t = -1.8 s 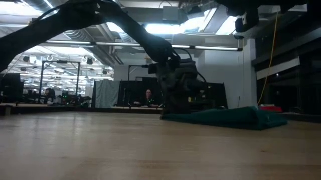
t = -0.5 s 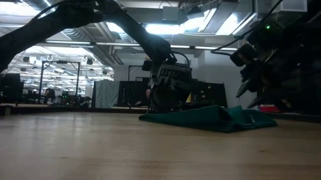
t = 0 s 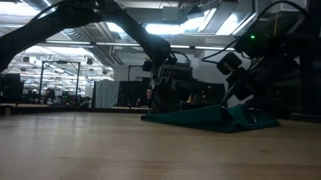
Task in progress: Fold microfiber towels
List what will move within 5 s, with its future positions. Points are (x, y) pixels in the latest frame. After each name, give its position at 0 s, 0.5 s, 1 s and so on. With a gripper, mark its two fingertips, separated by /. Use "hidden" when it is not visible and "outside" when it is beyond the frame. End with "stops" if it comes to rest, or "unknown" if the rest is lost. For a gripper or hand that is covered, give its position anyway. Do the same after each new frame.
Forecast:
green microfiber towel: (217, 118) (220, 118) stops
robot's left gripper: (162, 133)/(163, 133) (164, 133)/(164, 133) (168, 134)/(169, 133) (169, 134)/(169, 133) (174, 120)/(174, 119) (173, 92)/(174, 92) (150, 115)/(151, 114) (170, 104)/(171, 104) (156, 116)/(156, 115) (155, 110)/(156, 110) (162, 104)/(162, 103)
robot's right gripper: (223, 104)/(234, 115) (227, 99)/(227, 99) (256, 72)/(256, 72) (257, 30)/(285, 46) (229, 54)/(244, 72) (228, 85)/(235, 95) (215, 86)/(220, 95) (215, 91)/(220, 100) (217, 91)/(221, 100) (217, 88)/(221, 98) (217, 87)/(222, 99)

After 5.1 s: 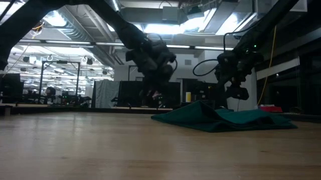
green microfiber towel: (222, 118) (222, 118) (222, 118) (222, 118) (222, 118) (223, 119) (225, 119) (227, 119) (230, 120) stops
robot's left gripper: (170, 97)/(170, 96) (186, 80)/(186, 79) (177, 95)/(181, 86) (154, 112)/(162, 105) (154, 119)/(162, 108) (157, 121)/(164, 110) (165, 118)/(171, 109) (168, 115)/(174, 106) (169, 114)/(174, 104) stops
robot's right gripper: (217, 87)/(222, 98) (217, 87)/(222, 98) (217, 86)/(221, 97) (218, 85)/(223, 96) (220, 84)/(224, 96) (221, 84)/(225, 95) (223, 106)/(229, 115) (214, 99)/(219, 108) (229, 109)/(234, 117) (219, 96)/(224, 105) (222, 104)/(227, 113)

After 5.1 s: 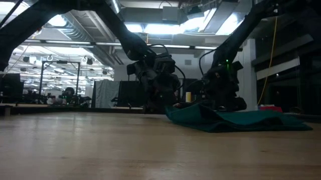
green microfiber towel: (232, 120) (232, 120) (232, 120) (232, 120) (229, 118) (221, 113) (214, 108) (210, 103) (213, 100) (213, 102) (212, 105)
robot's left gripper: (170, 112)/(174, 101) (171, 110)/(174, 99) (171, 110)/(174, 99) (171, 109)/(173, 99) (171, 108)/(173, 97) (169, 110)/(170, 109) (183, 85)/(183, 85) (174, 82)/(174, 82) (177, 75)/(177, 75) (186, 70)/(187, 69) (193, 67)/(195, 65)
robot's right gripper: (222, 103)/(228, 112) (220, 100)/(225, 109) (233, 114)/(238, 120) (224, 111)/(230, 118) (223, 106)/(230, 116) (229, 111)/(229, 112) (221, 95)/(221, 95) (222, 88)/(222, 88) (229, 85)/(229, 85) (238, 94)/(238, 96) (240, 82)/(242, 91)

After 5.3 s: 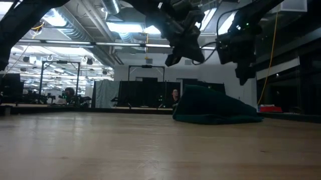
green microfiber towel: (211, 107) (211, 107) (215, 111) (228, 114) (234, 115) (233, 117) (228, 116) stops
robot's left gripper: (202, 61)/(203, 60) (188, 86)/(188, 86) (206, 100)/(206, 100) (239, 92)/(239, 92) (223, 83)/(223, 83) (236, 129)/(236, 129) (219, 77)/(219, 77) outside outside outside outside
robot's right gripper: (241, 77)/(242, 85) (218, 83)/(218, 83) (221, 100)/(221, 100) (264, 112)/(264, 112) (241, 91)/(241, 91) (246, 127)/(246, 127) (236, 98)/(236, 99) (224, 18)/(224, 23) outside outside outside

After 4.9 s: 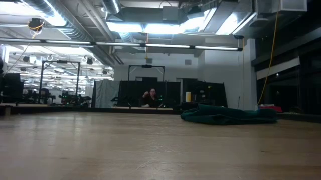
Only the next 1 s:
robot's left gripper: outside outside (61, 12)/(61, 11)
robot's right gripper: outside outside (252, 21)/(251, 28)

